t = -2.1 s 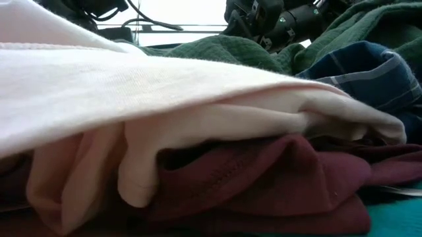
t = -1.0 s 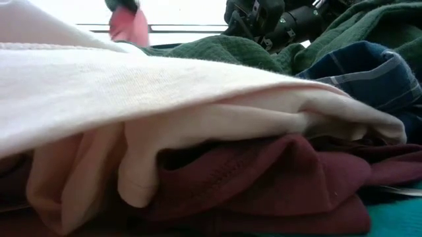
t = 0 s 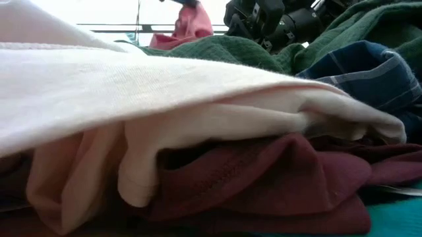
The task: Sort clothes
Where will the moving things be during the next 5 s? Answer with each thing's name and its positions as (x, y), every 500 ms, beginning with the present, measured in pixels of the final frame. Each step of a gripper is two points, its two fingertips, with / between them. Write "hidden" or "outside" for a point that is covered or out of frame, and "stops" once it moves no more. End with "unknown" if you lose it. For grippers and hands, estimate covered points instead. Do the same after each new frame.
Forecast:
coral pink garment: (185, 34) (170, 42) stops
dark green garment: (310, 53) (310, 53) (310, 53) (310, 53) (310, 53) (310, 53) (311, 54) (291, 47) (256, 34) (231, 22) (247, 13)
robot's left gripper: (194, 11)/(196, 10) (183, 37)/(186, 36) (172, 31)/(174, 28) (128, 26)/(128, 20) (119, 64)/(117, 59) (122, 85)/(121, 80) (122, 86)/(121, 80) (121, 87)/(120, 81) (121, 90)/(120, 85) stops
robot's right gripper: (199, 59)/(199, 68) (200, 61)/(199, 70) (203, 67)/(202, 75) (203, 68)/(203, 77) (212, 82)/(212, 89) (284, 53)/(281, 66) (318, 67)/(312, 80) (297, 83)/(297, 83) outside outside outside

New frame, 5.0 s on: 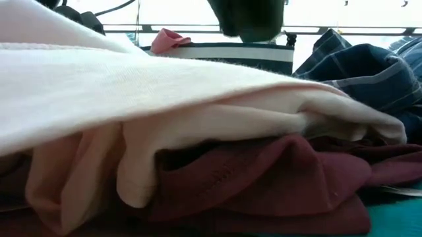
dark green garment: (247, 13) (199, 33) hidden hidden hidden hidden hidden hidden hidden hidden hidden
blue plaid garment: (357, 71) (357, 71) (357, 71) (357, 71) (357, 71) (357, 71) (357, 71) (359, 70) (358, 66) (340, 52) (323, 38)
blue plaid garment: (373, 99) (373, 99) (373, 99) (373, 99) (373, 99) (373, 99) (373, 99) (373, 99) (372, 98) (368, 96) (363, 94)
robot's right gripper: outside outside (203, 96)/(203, 96) (198, 125)/(202, 127) (214, 53)/(220, 59) (245, 1)/(250, 9) outside/(309, 6) (375, 65)/(370, 75) (386, 141)/(381, 141) (356, 67)/(356, 67) outside

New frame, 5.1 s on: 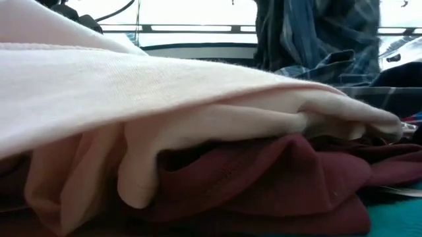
blue plaid garment: (319, 36) (258, 29) (220, 38) (215, 50) (215, 53) (215, 53) (215, 53) (215, 53) (215, 53) (215, 53) hidden
blue plaid garment: (363, 93) (365, 98) (366, 99) (366, 99) (366, 99) (366, 99) (366, 99) (365, 99) (363, 99) (361, 99) (299, 71)
robot's right gripper: outside outside outside (212, 95)/(213, 95) (207, 96)/(211, 100) (229, 24)/(233, 32) outside (293, 7)/(296, 13) (298, 94)/(302, 99) (256, 117)/(262, 128) (212, 41)/(212, 41)

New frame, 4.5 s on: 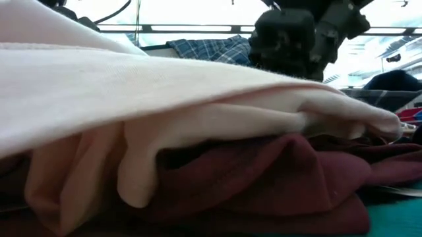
blue plaid garment: (215, 53) hidden hidden hidden hidden hidden hidden hidden hidden (204, 43) hidden
blue plaid garment: (361, 99) (299, 71) (238, 43) (200, 37) (207, 46) (210, 46) (211, 47) (212, 48) (210, 45) (200, 36) hidden
robot's right gripper: (256, 117)/(262, 128) (212, 41)/(212, 41) outside (225, 18)/(225, 18) (220, 95)/(220, 95) (218, 120)/(220, 121) (226, 67)/(231, 71) (230, 27)/(233, 34) (209, 25)/(212, 32) (201, 68)/(206, 73) (209, 124)/(215, 126)

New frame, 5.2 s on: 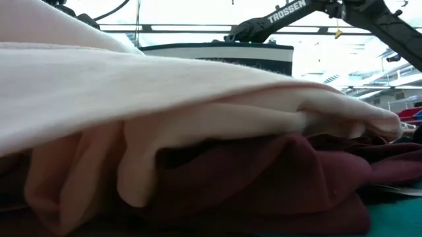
light grey sock: hidden hidden hidden hidden hidden hidden hidden hidden (154, 38) (191, 9) hidden
robot's left gripper: (125, 89)/(123, 82) (125, 88)/(123, 82) (125, 89)/(123, 83) (123, 98)/(121, 92) (128, 105)/(125, 105) (133, 131)/(130, 133) (138, 153)/(135, 156) (132, 135)/(132, 135) (159, 24)/(159, 24) outside (214, 64)/(214, 64)
robot's right gripper: (210, 118)/(216, 121) (228, 43)/(233, 47) (266, 15)/(268, 21) (299, 21)/(298, 30) (300, 57)/(299, 67) (296, 59)/(296, 69) (294, 56)/(294, 66) (294, 56)/(293, 66) (296, 59)/(294, 67) (292, 61)/(291, 69) (292, 61)/(291, 69)

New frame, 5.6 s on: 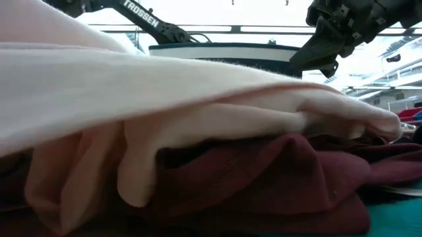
pale pink sock: hidden hidden hidden hidden hidden hidden hidden (136, 32) (151, 36) (174, 43) (189, 47)
robot's left gripper: (222, 128)/(222, 128) (221, 114)/(223, 111) (202, 44)/(204, 41) (143, 25)/(144, 21) (71, 91)/(73, 88) (26, 152)/(29, 150) (38, 140)/(38, 140) (101, 44)/(101, 44) outside outside (184, 68)/(186, 68)

